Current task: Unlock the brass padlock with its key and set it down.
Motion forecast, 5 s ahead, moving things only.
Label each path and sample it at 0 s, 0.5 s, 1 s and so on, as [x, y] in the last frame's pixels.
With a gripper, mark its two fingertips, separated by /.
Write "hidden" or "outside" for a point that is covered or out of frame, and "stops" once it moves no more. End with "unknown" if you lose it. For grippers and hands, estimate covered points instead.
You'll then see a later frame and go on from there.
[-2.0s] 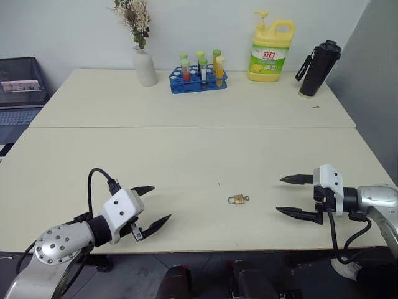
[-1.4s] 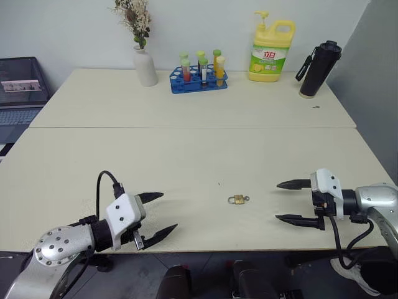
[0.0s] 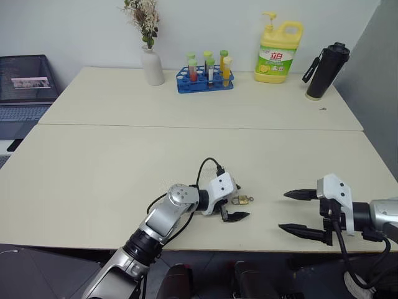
brass padlock: [241, 199] [242, 199] [235, 193] [219, 185] [212, 181] stops
small silver key: [250, 199] [251, 198] [243, 191] [229, 183] [224, 181] stops
left gripper: [241, 188]/[250, 214] [243, 192]/[248, 203] [237, 188]/[241, 197] [224, 179]/[224, 189] [218, 175]/[216, 185] [219, 172]/[216, 182] [218, 173]/[215, 183] stops
right gripper: [283, 195]/[278, 226] [282, 193]/[277, 224] [278, 187]/[272, 218] [267, 178]/[261, 207] [250, 173]/[245, 197] [232, 174]/[228, 189] [223, 178]/[223, 181] [222, 180]/[222, 182] [221, 179]/[221, 182] [219, 178]/[217, 184] [217, 175]/[213, 186]

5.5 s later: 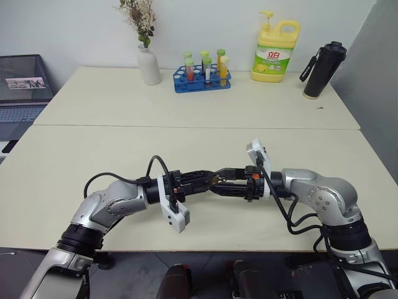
brass padlock: [211, 180] [212, 178] [213, 174] [220, 176] [218, 178] [217, 178] [217, 178] [217, 177] [218, 175] [223, 173] [211, 192]
left gripper: [216, 174]/[213, 184] [216, 173]/[213, 184] [213, 175]/[215, 202] [208, 158]/[215, 192] [206, 154]/[211, 174] [211, 171]/[208, 178] [212, 175]/[209, 180] [212, 176]/[212, 179] [212, 173]/[212, 176] [187, 168]/[190, 178] [185, 175]/[185, 201]
right gripper: [215, 173]/[209, 188] [214, 174]/[211, 181] [214, 171]/[211, 178] [223, 173]/[220, 179] [220, 174]/[218, 182] [219, 174]/[217, 182] [219, 174]/[217, 182] [221, 173]/[219, 181] [221, 173]/[219, 181] [227, 172]/[225, 179] [215, 191]/[211, 197]

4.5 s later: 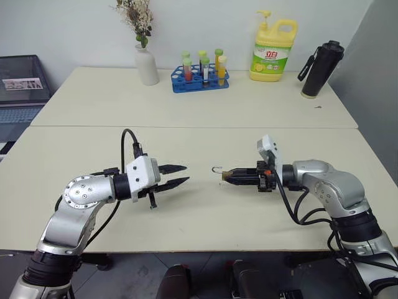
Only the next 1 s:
brass padlock: [223, 173] [211, 192] [212, 194]
left gripper: [187, 168]/[190, 178] [185, 175]/[185, 201] [187, 188]/[185, 214]
right gripper: [227, 172]/[225, 179] [215, 191]/[211, 197] [215, 194]/[208, 199]

